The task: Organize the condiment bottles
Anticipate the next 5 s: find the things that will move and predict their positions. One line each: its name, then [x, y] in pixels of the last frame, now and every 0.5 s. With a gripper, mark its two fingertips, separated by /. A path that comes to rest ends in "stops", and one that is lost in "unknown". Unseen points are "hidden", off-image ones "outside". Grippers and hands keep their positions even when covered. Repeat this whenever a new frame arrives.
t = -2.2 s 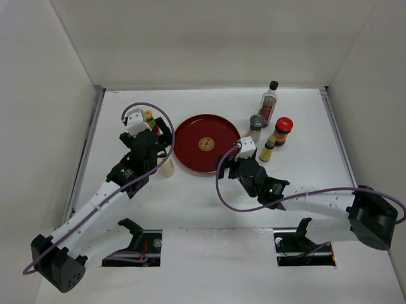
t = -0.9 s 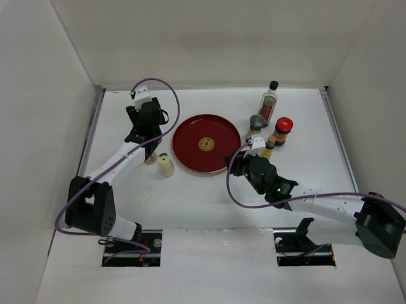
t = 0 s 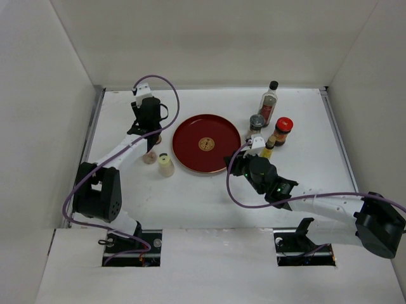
yellow-capped red sauce bottle: [153, 128] [164, 122] [188, 116] [195, 118] stops
grey-lidded salt grinder: [255, 129] [255, 129] [255, 129] [255, 129] [255, 129] [255, 129] [255, 129] [255, 129] [255, 129] [255, 129] [244, 122]
robot's left gripper: [143, 114]/[150, 112] [145, 103]/[153, 101] [183, 95]/[190, 94] [188, 103]/[196, 103] [190, 104]/[197, 104] [180, 108]/[200, 106] [155, 113]/[179, 107] [141, 142]/[162, 135] [144, 148]/[163, 142] stops
robot's right gripper: [224, 157]/[233, 155] [224, 156]/[233, 154] [227, 156]/[236, 154] [228, 155]/[237, 154] [228, 155]/[238, 153] [228, 155]/[239, 153] [232, 154]/[235, 154] [241, 125]/[257, 127] [253, 114]/[274, 117] [248, 121]/[266, 122] [244, 115]/[259, 115]

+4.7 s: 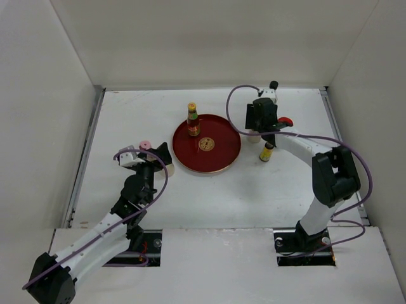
grey-lidded salt grinder: [255, 129] [234, 116] [218, 122] [213, 122] stops
tall black-capped glass bottle: [268, 105] [268, 105] [268, 105] [268, 105] [268, 105] [268, 105] [267, 105] [259, 101] [244, 110] [230, 122] [230, 122]
robot's right gripper: [250, 121]/[265, 122] [229, 106]/[244, 105] [212, 115]/[226, 114] [206, 113]/[225, 112] [262, 77]/[283, 83] [266, 84]/[285, 87] [269, 87]/[276, 88] [269, 85]/[277, 86] [239, 92]/[247, 91] [228, 105]/[236, 105] [222, 107]/[244, 106]

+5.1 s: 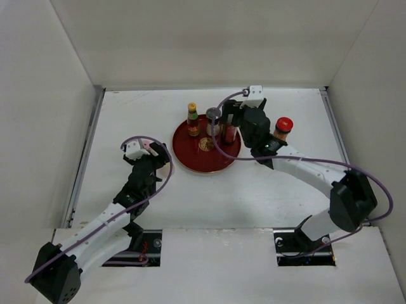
cream-capped shaker: [166, 165] [166, 165] [166, 165] hidden hidden hidden [207, 139] stops
robot's left gripper: [147, 150]/[163, 144] [151, 156]/[166, 152] [154, 160]/[171, 157] [158, 156]/[168, 154] [169, 125]/[181, 123] [193, 125]/[204, 125] [201, 128]/[211, 129] [191, 133]/[210, 133] [138, 141]/[158, 133] [137, 149]/[153, 143] [141, 142]/[151, 138]
robot's right gripper: [224, 106]/[246, 105] [236, 130]/[242, 130] [231, 146]/[247, 144] [229, 148]/[245, 147] [229, 151]/[244, 149] [232, 151]/[248, 151] [233, 150]/[249, 149] [234, 149]/[251, 149] [233, 154]/[245, 153] stops

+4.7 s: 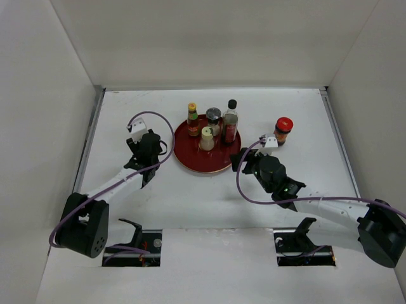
small yellow-labelled bottle: hidden hidden hidden [268, 149] [268, 149] [268, 149] [258, 149] [223, 150] [199, 152] stops
robot's left gripper: [141, 147]/[151, 142] [156, 135]/[167, 132] [177, 133]/[187, 131] [171, 137]/[191, 133] [156, 148]/[176, 143] [155, 151]/[175, 145] [155, 150]/[174, 144] [151, 152]/[172, 144] stops
robot's right gripper: [231, 155]/[246, 154] [231, 155]/[246, 154] [230, 155]/[247, 154] [237, 149]/[256, 150] [261, 134]/[281, 140] [265, 134]/[283, 138] [267, 137]/[274, 138] [212, 139]/[219, 138] [191, 140]/[200, 137] [194, 137]/[213, 132] [279, 116]/[299, 124]

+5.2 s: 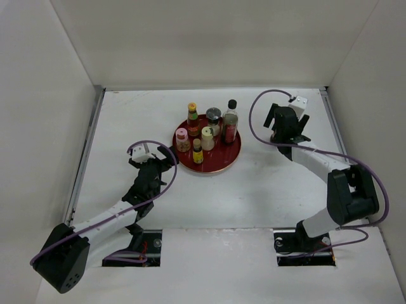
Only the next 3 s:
red-lidded jar: [282, 132] hidden hidden [233, 147] [221, 146] stops
robot's left gripper: [152, 153]/[173, 146] [153, 154]/[173, 147] [151, 153]/[171, 146] [147, 153]/[167, 144] [146, 154]/[166, 145] [143, 155]/[163, 145] [132, 158]/[151, 145]
robot's right gripper: [274, 118]/[293, 125] [275, 125]/[289, 130] [261, 140]/[278, 142] [220, 139]/[236, 137] [213, 143]/[229, 140] [224, 131]/[246, 129] [252, 149]/[272, 154]

